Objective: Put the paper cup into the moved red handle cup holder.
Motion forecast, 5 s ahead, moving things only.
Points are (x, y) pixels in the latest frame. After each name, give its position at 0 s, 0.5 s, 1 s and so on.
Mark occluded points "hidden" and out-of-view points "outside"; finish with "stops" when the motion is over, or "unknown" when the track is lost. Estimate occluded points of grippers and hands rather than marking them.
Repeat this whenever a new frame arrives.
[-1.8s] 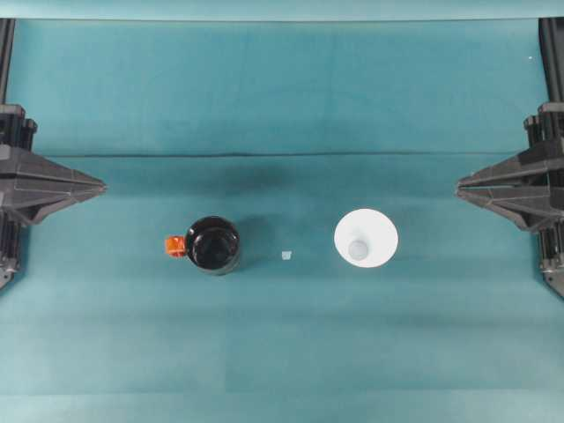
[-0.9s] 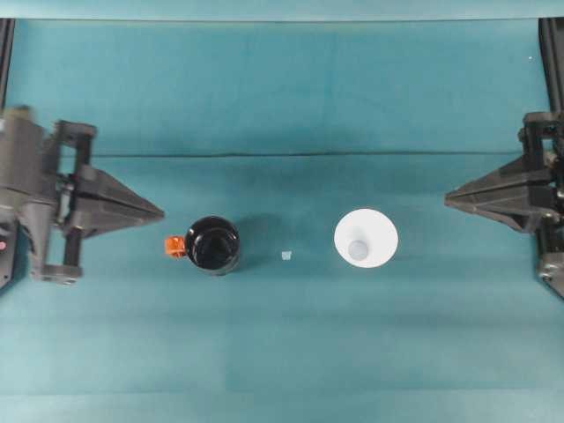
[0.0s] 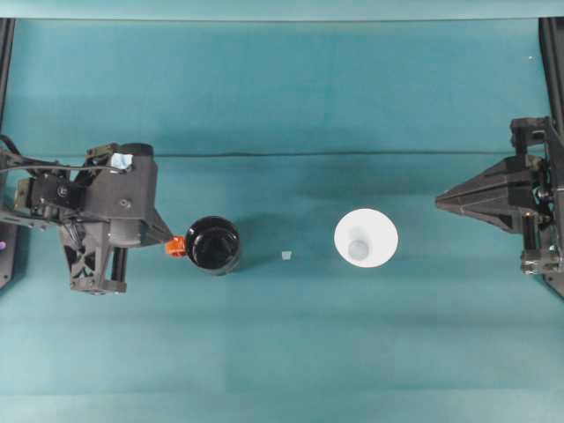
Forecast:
black cup holder with red handle: (209, 246) (209, 246) (209, 246) (209, 246) (209, 246) (215, 246) (231, 245) (267, 242) (283, 244) stops
robot's left gripper: (159, 236) (162, 237) (168, 240) (175, 248) (179, 247) (179, 249) (195, 247) (235, 242) (250, 242) (251, 242) (255, 243)

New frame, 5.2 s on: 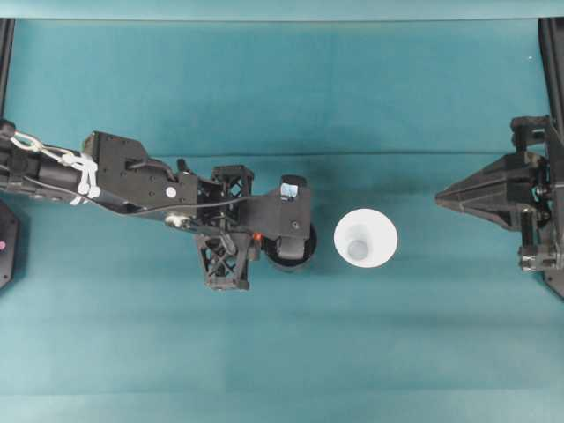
robot's left gripper: (255, 244) (256, 244) (247, 241) (192, 218) (172, 222) (169, 222) stops
robot's right gripper: (453, 199) (453, 199) (453, 199) (455, 203) (435, 206) (396, 198) (388, 208) (378, 216) (370, 219) stops

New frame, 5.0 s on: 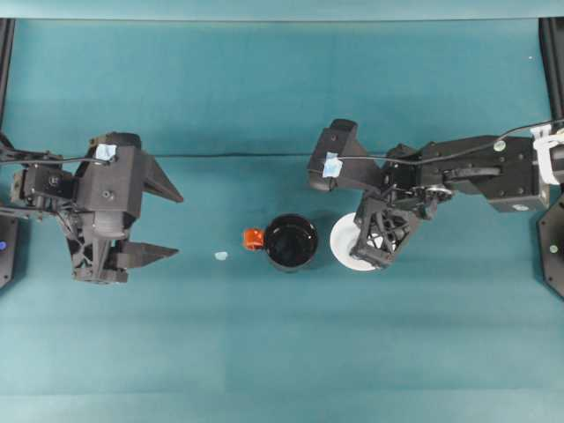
white paper cup: (361, 241) (365, 216) (349, 204) (308, 213) (294, 232) (293, 239) stops
robot's right gripper: (369, 221) (374, 196) (355, 180) (310, 184) (302, 212) (302, 216) (301, 217) (300, 218) (294, 226) (287, 220) (278, 202)

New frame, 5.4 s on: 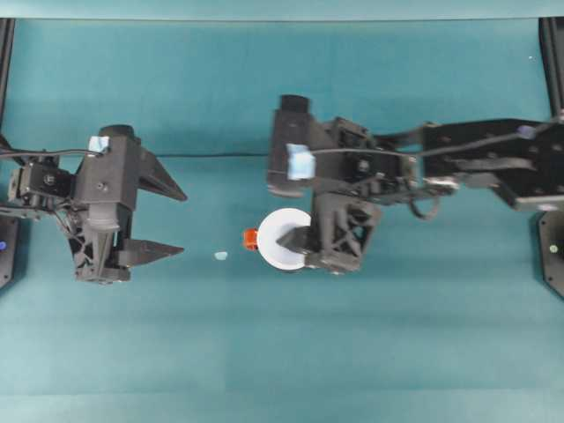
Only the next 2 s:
robot's right gripper: (292, 208) (326, 211) (378, 209) (411, 200) (420, 200)

